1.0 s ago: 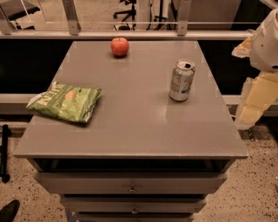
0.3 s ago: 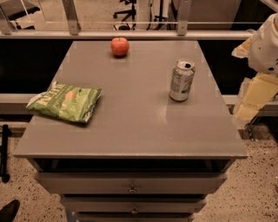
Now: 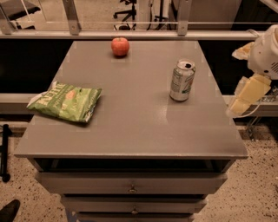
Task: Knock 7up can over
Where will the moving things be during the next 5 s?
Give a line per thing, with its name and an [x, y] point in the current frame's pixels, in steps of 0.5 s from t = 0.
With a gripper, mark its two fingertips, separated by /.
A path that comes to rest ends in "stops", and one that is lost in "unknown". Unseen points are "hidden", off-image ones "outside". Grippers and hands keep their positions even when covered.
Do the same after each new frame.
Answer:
silver 7up can: [182, 81] [182, 81] [182, 81] [182, 81] [181, 78] [179, 74] [177, 67] [166, 73] [156, 84] [149, 94] [146, 99]
robot gripper with yellow fingers: [230, 114]/[233, 55] [216, 110]/[225, 60] [199, 108]/[211, 66] [180, 107]/[194, 72] [168, 99]/[180, 73] [161, 90]/[171, 72] [159, 85]/[169, 68] [158, 97]/[162, 72] [157, 111]/[152, 82] [154, 119]/[145, 90] [152, 123]/[141, 95]

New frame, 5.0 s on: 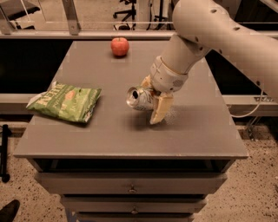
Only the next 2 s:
silver 7up can: [146, 99] [145, 99] [144, 102] [143, 106] [142, 110]
robot gripper with yellow fingers: [152, 123]/[141, 95] [153, 124]/[140, 94] [159, 125]/[141, 89] [167, 125]/[144, 83] [175, 126]/[147, 76]

